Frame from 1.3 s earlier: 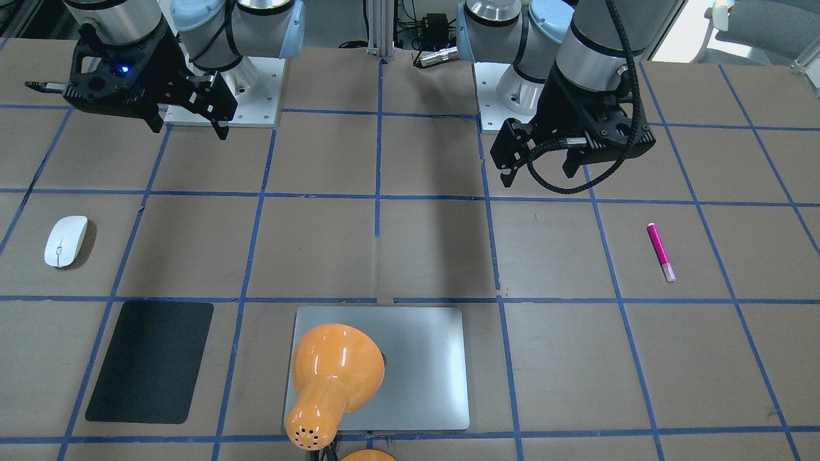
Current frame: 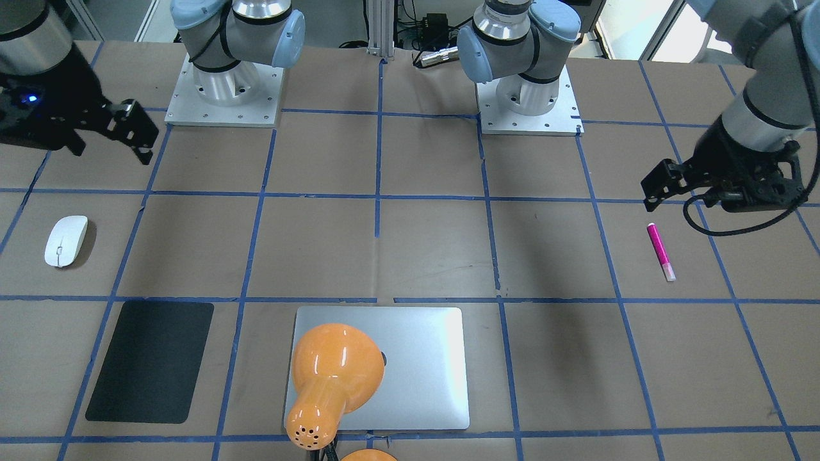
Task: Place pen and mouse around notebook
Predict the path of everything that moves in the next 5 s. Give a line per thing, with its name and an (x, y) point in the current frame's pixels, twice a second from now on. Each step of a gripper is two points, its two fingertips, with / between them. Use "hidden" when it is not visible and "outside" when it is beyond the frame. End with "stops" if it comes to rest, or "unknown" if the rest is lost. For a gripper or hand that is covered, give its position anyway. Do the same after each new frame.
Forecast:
pink pen: (661, 252) (661, 252) (661, 252) (654, 253) (614, 257) (574, 260) (532, 263) (476, 260) (420, 257) (381, 254) (381, 252)
white computer mouse: (67, 241) (67, 241) (67, 241) (67, 241) (67, 241) (67, 241) (66, 241) (63, 240) (59, 240) (56, 248) (60, 279)
robot's left gripper: (702, 204)/(648, 208) (718, 244)/(673, 244) (690, 253)/(651, 254) (677, 257)/(645, 257) (661, 258)/(654, 259) (632, 257)/(626, 260) (538, 267)/(533, 273) (419, 258)/(416, 265) (389, 251)/(387, 258) (388, 245)/(382, 267) (421, 221)/(389, 253)
robot's right gripper: (152, 163)/(90, 154) (81, 228)/(24, 223) (68, 255)/(15, 253) (75, 252)/(27, 254) (84, 249)/(39, 251) (89, 244)/(44, 246) (92, 244)/(48, 245) (91, 244)/(54, 246) (86, 245)/(57, 245) (68, 249)/(37, 249) (81, 288)/(47, 286)

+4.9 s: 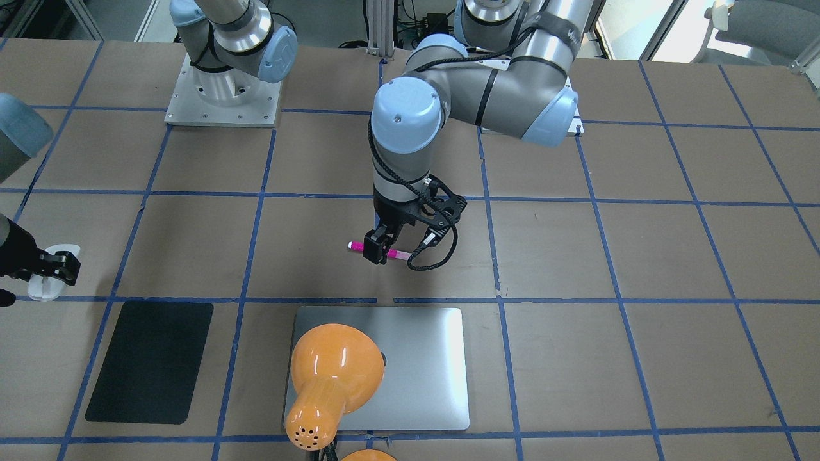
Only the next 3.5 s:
white computer mouse: (54, 273) (89, 310) (124, 348) (145, 369) stops
robot's left gripper: (411, 224)/(383, 259) (487, 194)/(438, 212) (556, 166)/(500, 170) (583, 168)/(525, 173) stops
robot's right gripper: (72, 279)/(39, 277) (113, 344)/(79, 341) (153, 377)/(121, 372) (164, 374)/(133, 369) (166, 369)/(116, 360) (146, 320)/(90, 310) (176, 209)/(112, 203) (198, 169)/(137, 162)

